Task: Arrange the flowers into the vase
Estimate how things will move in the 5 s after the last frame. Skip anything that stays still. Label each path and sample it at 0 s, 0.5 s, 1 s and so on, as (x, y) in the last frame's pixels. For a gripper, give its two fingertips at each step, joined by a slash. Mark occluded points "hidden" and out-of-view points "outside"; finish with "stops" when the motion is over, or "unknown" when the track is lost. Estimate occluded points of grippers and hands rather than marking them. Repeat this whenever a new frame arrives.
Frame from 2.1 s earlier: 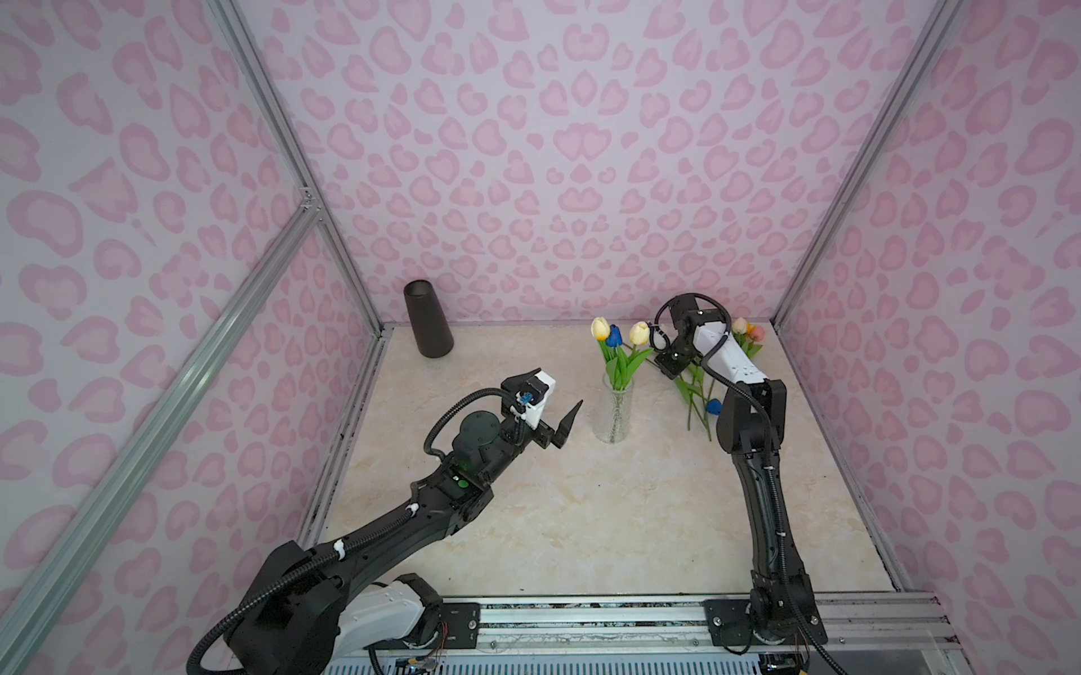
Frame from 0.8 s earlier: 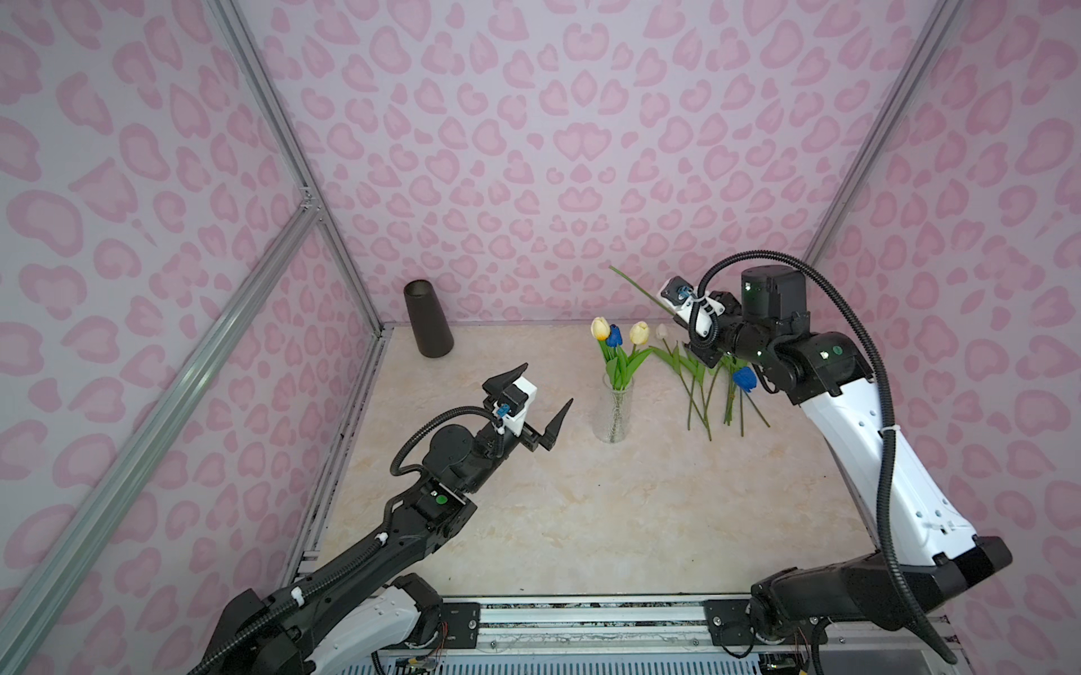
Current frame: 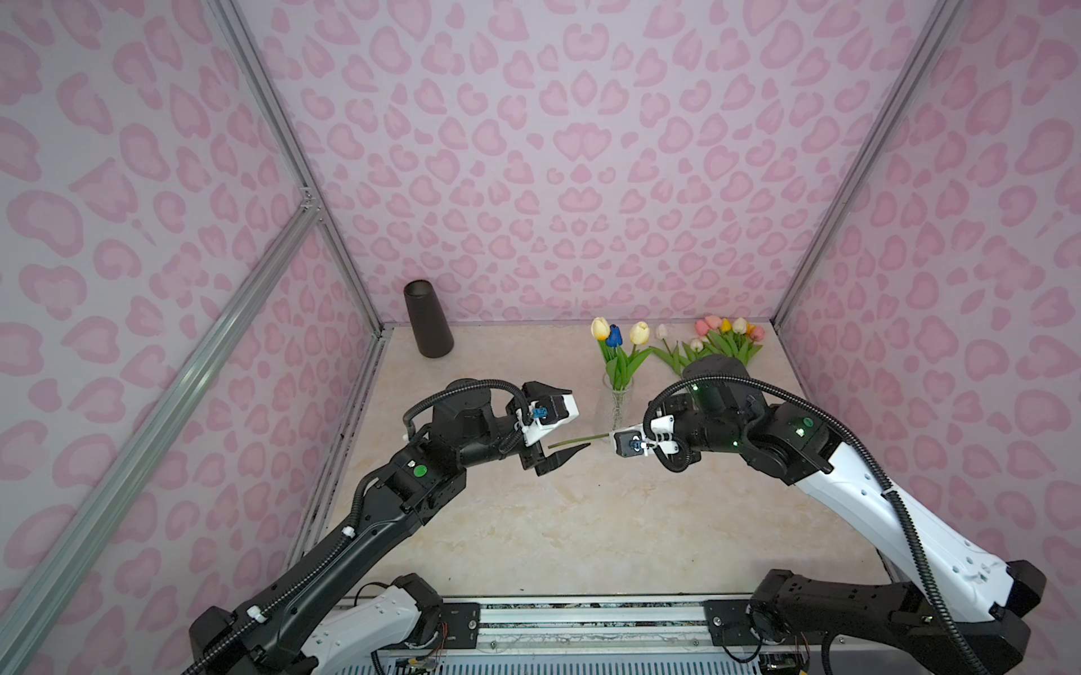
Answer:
blue tulip: (645, 430) (645, 430) (638, 425) (642, 422) (643, 367) (630, 330) (616, 294) (617, 291) (621, 289) (634, 294) (621, 321)
robot's left gripper: (571, 393)/(588, 443) (583, 422)/(590, 450) (588, 437)/(588, 439) (586, 433)/(586, 436) (571, 405)/(573, 407) (544, 365)/(546, 367) (543, 363)/(545, 365) (547, 363)/(549, 366) (521, 350)/(569, 390) (503, 375)/(550, 403) (514, 374)/(558, 400)
robot's right gripper: (633, 430)/(633, 429) (635, 434)/(634, 433) (630, 429)/(630, 428) (630, 430)/(628, 414) (660, 375)/(700, 326) (608, 348)/(626, 326) (570, 332)/(582, 313) (567, 324)/(568, 321) (575, 314)/(575, 313) (606, 327)/(607, 326) (609, 342)/(610, 342)

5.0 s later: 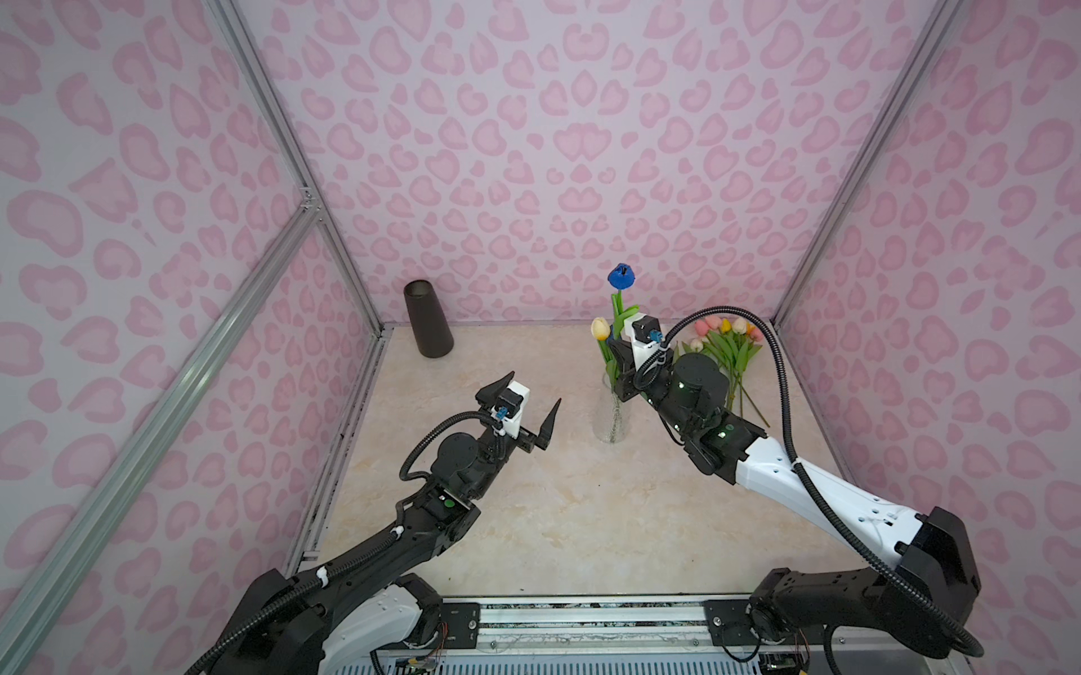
blue tulip: (620, 322) (619, 324) (611, 344) (608, 373) stops
bunch of yellow and pink tulips: (730, 356) (730, 356) (730, 356) (730, 356) (730, 356) (730, 356) (730, 356) (730, 356) (730, 356) (732, 346) (738, 326)
robot's left gripper: (514, 374)/(559, 400) (516, 369)/(561, 395) (520, 367)/(564, 394) (532, 355)/(575, 385) (528, 362)/(571, 393) (527, 378)/(568, 409) (534, 379)/(573, 410) (532, 376)/(572, 407) stops
robot's right gripper: (609, 341)/(610, 341) (609, 331)/(609, 331) (604, 348)/(605, 348) (598, 361)/(613, 352) (627, 340)/(651, 327) (730, 313)/(752, 316) (730, 371)/(744, 375) (726, 388)/(737, 391) (723, 391)/(735, 395) (731, 390)/(733, 391) (736, 370)/(738, 370)

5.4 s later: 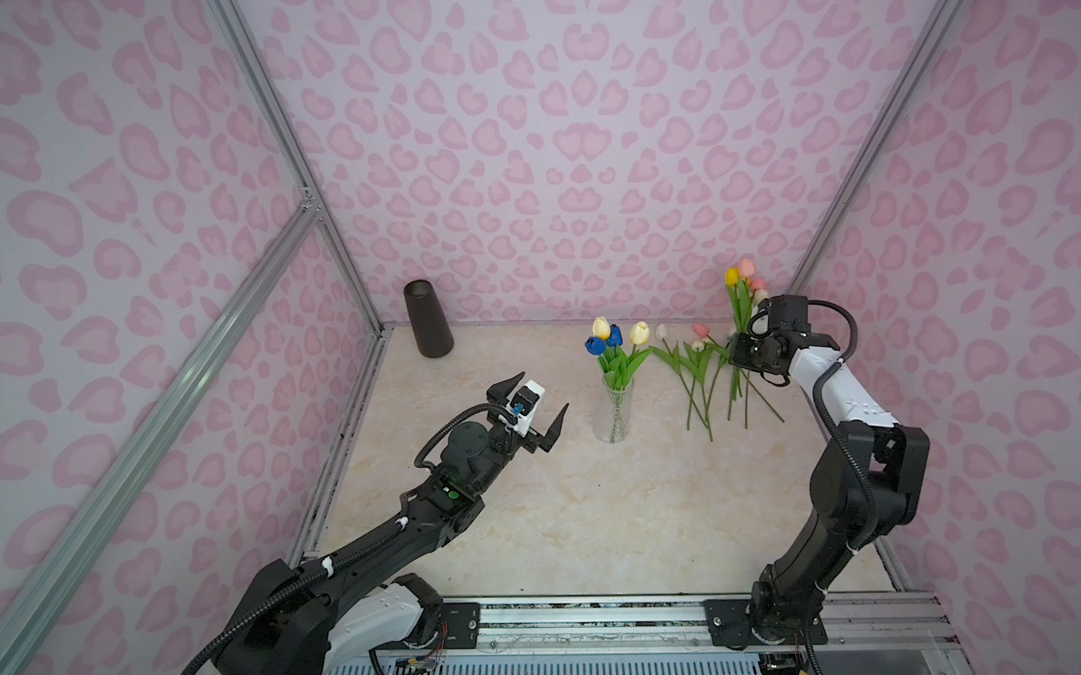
bunch of yellow and pink tulips: (741, 310) (735, 287) (738, 253) (675, 292) (650, 302) (639, 307) (640, 306) (635, 311) (633, 324) (632, 340) (633, 344)
white tulip: (752, 346) (750, 349) (770, 390) stops
robot's right gripper: (735, 355)/(737, 356) (721, 333)/(722, 334) (713, 312)/(714, 313) (642, 353)/(643, 352) (626, 347)/(627, 346) (626, 344)/(627, 343) (622, 342)/(624, 341) (618, 348)/(619, 347) (619, 354)/(621, 353) (616, 365)/(622, 360) (616, 366)/(628, 357)

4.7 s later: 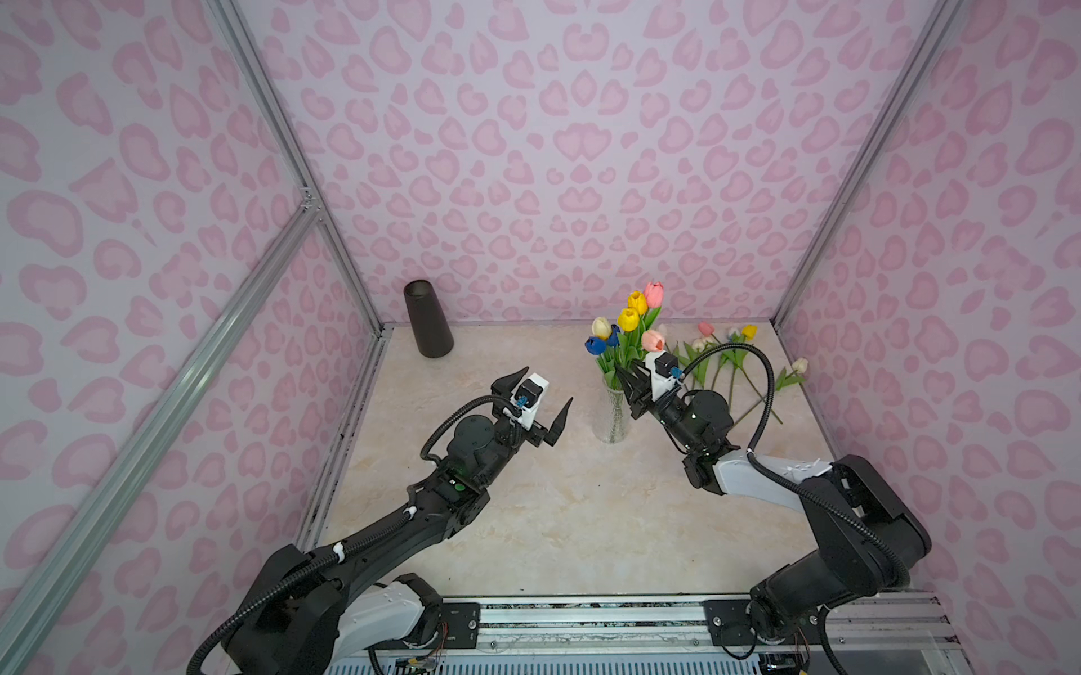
blue tulip: (608, 376) (608, 376) (608, 376) (608, 376) (608, 376) (606, 378) (606, 378) (606, 378) (606, 378) (604, 376) (600, 354)
clear glass vase: (613, 408) (613, 408) (613, 408) (613, 408) (613, 408) (613, 408) (613, 408) (613, 408) (613, 408) (612, 407) (608, 386)
robot's right gripper: (615, 366)/(626, 359) (617, 358)/(627, 351) (615, 364)/(621, 360) (615, 384)/(629, 373) (638, 383)/(657, 370) (671, 320)/(696, 309) (654, 418)/(679, 406) (616, 420)/(647, 400) (603, 397)/(636, 377) (599, 389)/(618, 375) (595, 365)/(614, 351)

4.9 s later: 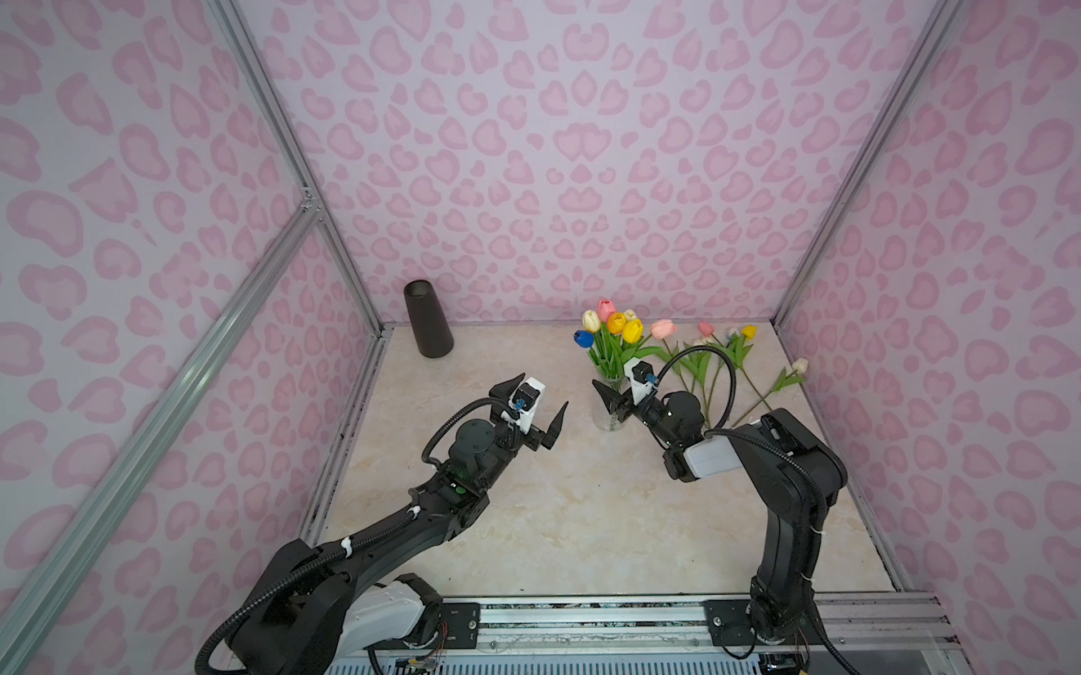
blue tulip: (600, 368) (601, 306) (591, 289) stops
bunch of yellow and pink tulips: (618, 351) (619, 290) (609, 273) stops
clear glass vase: (608, 400) (604, 340) (596, 321) stops
robot's left gripper: (525, 376)/(566, 403) (516, 378)/(558, 404) (513, 379)/(555, 404) (514, 377)/(556, 402) (492, 372)/(537, 391) (410, 304)/(458, 302) (381, 296)/(423, 291) (399, 288)/(437, 288) (405, 292)/(442, 291) (410, 294)/(439, 293) (412, 307)/(442, 306)
robot's right gripper: (596, 378)/(615, 363) (587, 313)/(606, 301) (582, 297)/(600, 287) (578, 299)/(603, 286) (589, 309)/(620, 295) (610, 340)/(643, 325) (608, 385)/(640, 365) (598, 385)/(629, 362) (601, 387)/(632, 361) (607, 388)/(638, 360) (621, 384)/(657, 359)

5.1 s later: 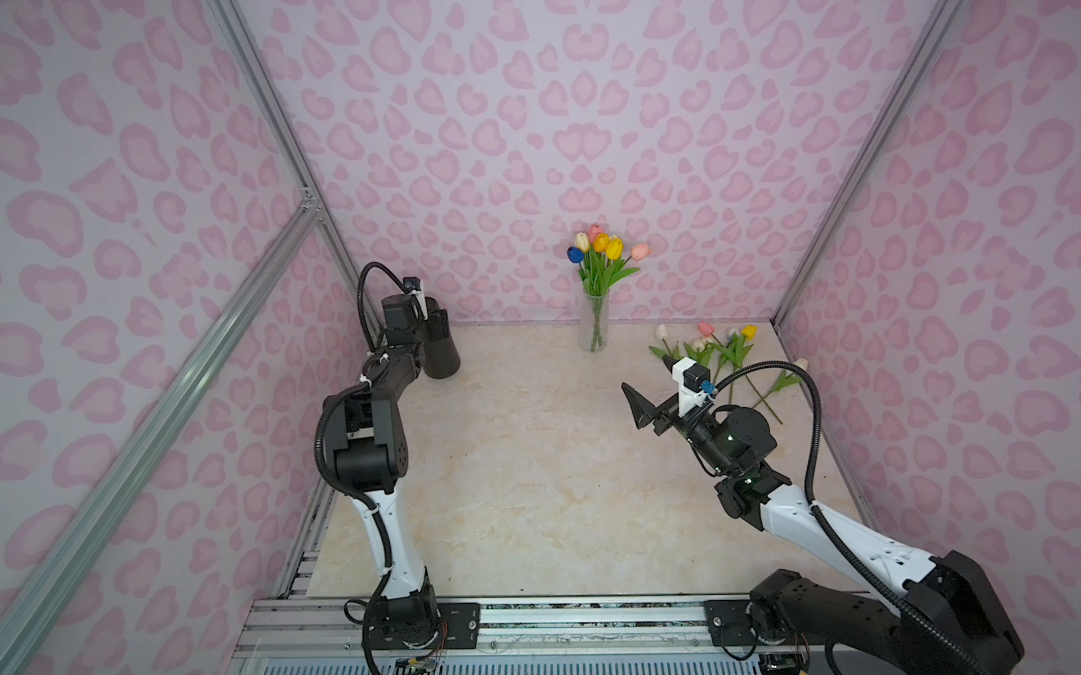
black vase: (436, 339) (510, 387) (586, 436) stops
robot's left gripper: (416, 312)/(447, 311) (511, 342)/(540, 354) (589, 398)/(609, 427) (596, 397)/(615, 427) (597, 395)/(617, 425) (596, 396)/(616, 425) (589, 386)/(616, 422) (583, 370)/(613, 408) (548, 375)/(585, 413) (533, 396)/(571, 428) (537, 394)/(574, 426)
robot's right gripper: (624, 383)/(662, 358) (655, 373)/(697, 355) (655, 362)/(697, 346) (666, 357)/(709, 344) (693, 336)/(737, 333) (683, 348)/(723, 345) (681, 345)/(721, 341) (688, 341)/(733, 339) (735, 338)/(756, 341) (742, 359)/(757, 359) (734, 376)/(742, 376)

